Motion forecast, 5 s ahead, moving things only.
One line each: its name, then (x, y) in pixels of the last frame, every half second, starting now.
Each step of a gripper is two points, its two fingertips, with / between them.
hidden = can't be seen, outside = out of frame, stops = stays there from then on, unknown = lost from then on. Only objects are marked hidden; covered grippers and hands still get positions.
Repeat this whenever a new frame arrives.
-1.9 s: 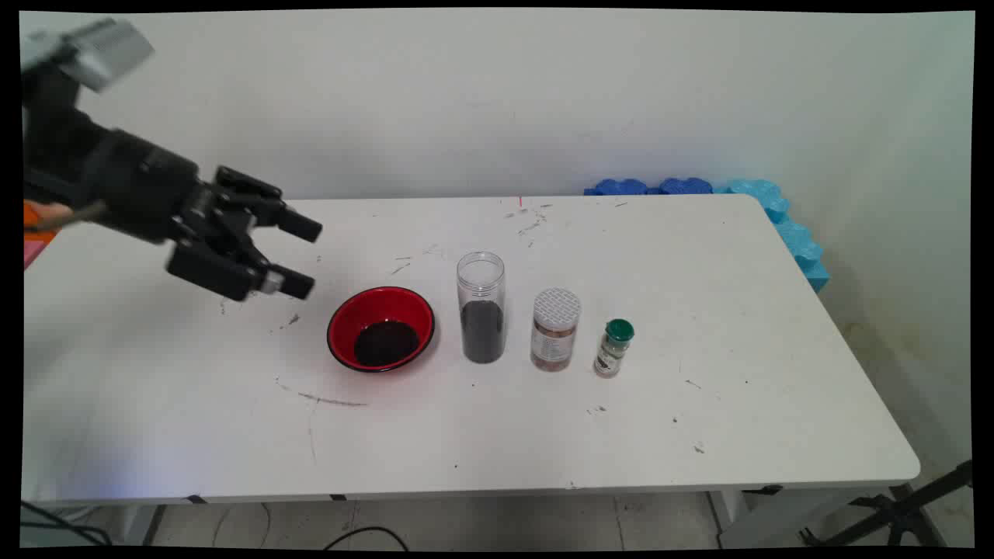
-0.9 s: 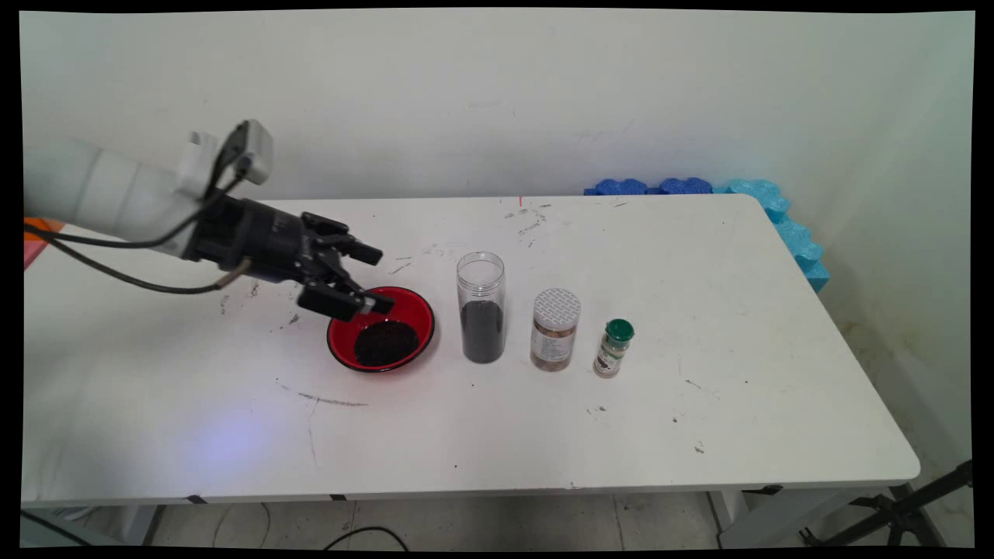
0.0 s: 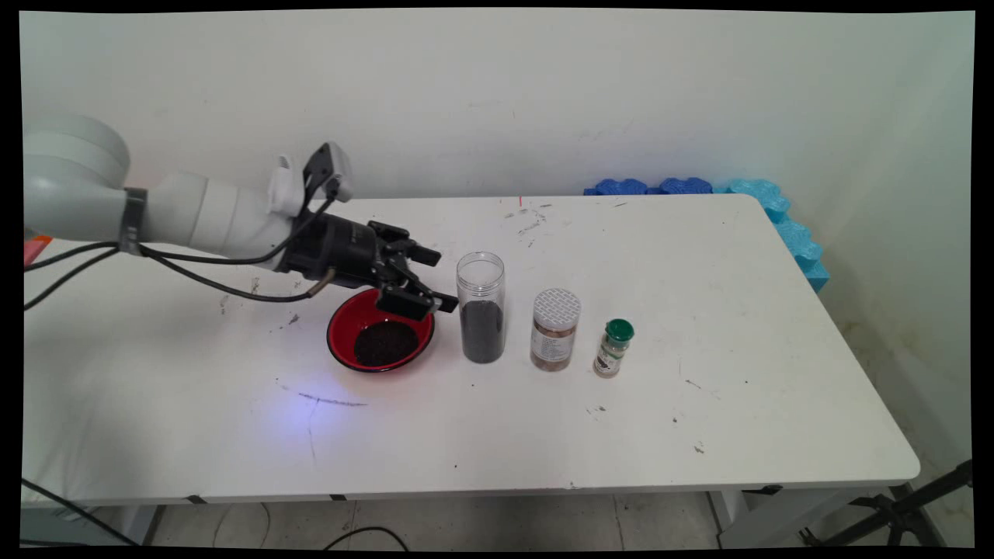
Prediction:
clear jar of black grains: (481, 307) (481, 307) (481, 307) (481, 306) (478, 305) (454, 290) (413, 276) (377, 269) (322, 280) (297, 305) (301, 335)
black two-finger gripper: (455, 306)/(438, 259) (474, 307)/(458, 262) (489, 309)/(472, 265) (498, 308)/(483, 270) (495, 304)/(482, 271) (470, 287)/(460, 255) (429, 267)/(419, 233) (388, 255)/(383, 223) (330, 260)/(334, 231) (304, 281)/(313, 253) (314, 300)/(321, 279)

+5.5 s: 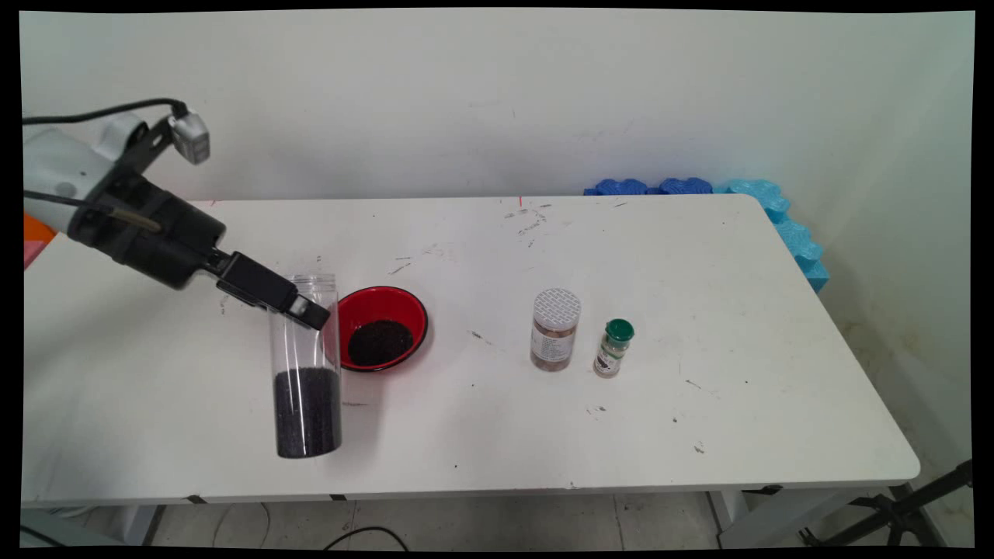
clear jar of black grains: (306, 366) (320, 371) (333, 375) (350, 370) (366, 356) (379, 339) (391, 321) (400, 307) (407, 298) (415, 284) (419, 278)
black two-finger gripper: (325, 321)/(329, 306) (337, 319)/(329, 322) (349, 316)/(328, 339) (362, 311)/(333, 345) (372, 302)/(335, 345) (380, 293)/(341, 339) (387, 282)/(348, 330) (391, 277)/(355, 325) (395, 275)/(371, 325) (400, 267)/(383, 315) (403, 262)/(389, 310)

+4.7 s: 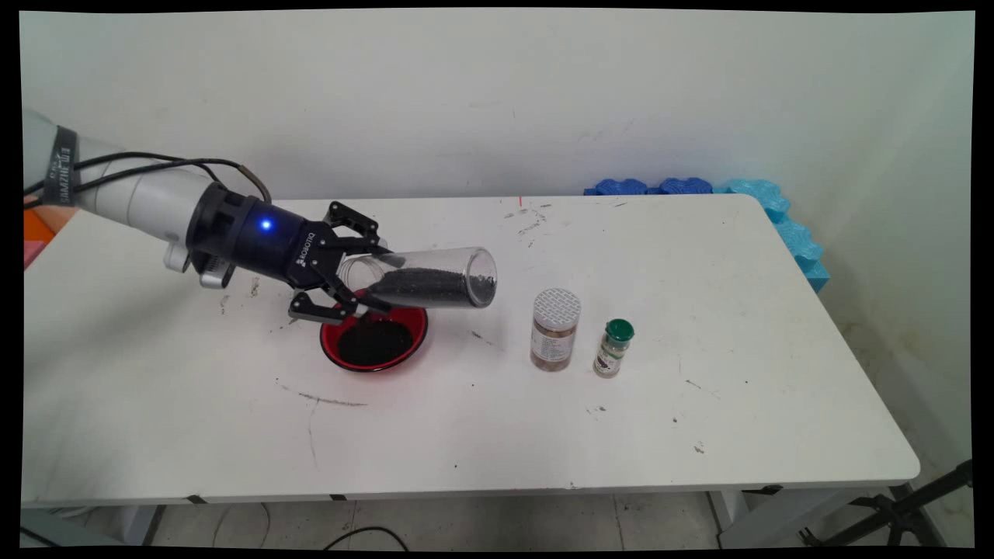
clear jar of black grains: (418, 278) (419, 278) (420, 279) (416, 289) (418, 286) (415, 276) (412, 266) (413, 247) (421, 230) (431, 228) (442, 236)
black two-finger gripper: (402, 262)/(388, 311) (404, 261)/(390, 309) (405, 260)/(391, 308) (404, 260)/(386, 308) (412, 244)/(382, 290) (414, 228)/(385, 268) (416, 213)/(388, 245) (421, 199)/(401, 218) (430, 193)/(421, 194) (441, 203)/(436, 189) (454, 221)/(449, 197)

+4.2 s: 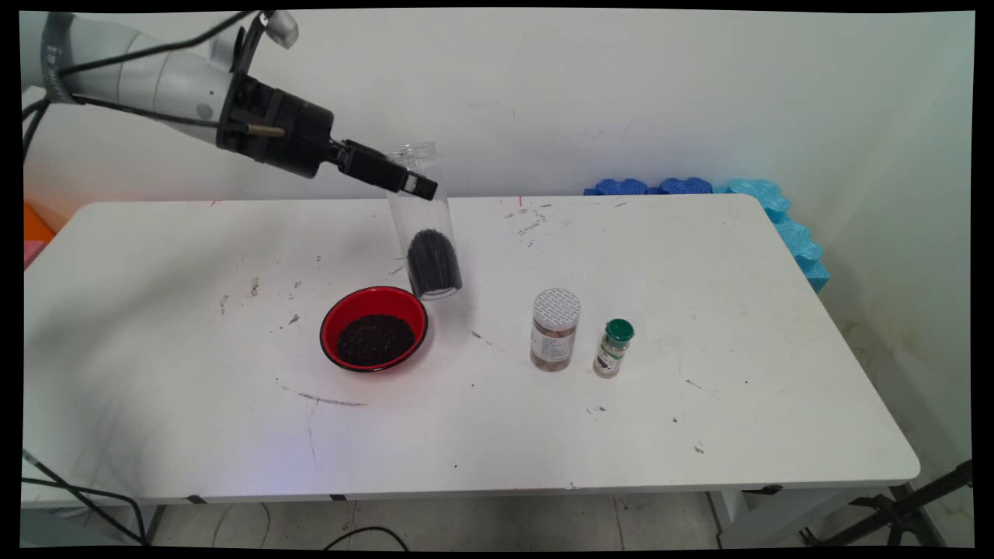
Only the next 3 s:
clear jar of black grains: (424, 224) (435, 231) (446, 239) (457, 252) (469, 276) (478, 288) (483, 295)
black two-finger gripper: (433, 193)/(429, 185) (446, 211)/(441, 192) (459, 229)/(454, 200) (472, 249)/(466, 214) (485, 272)/(477, 239) (495, 284)/(485, 252) (499, 290)/(489, 259)

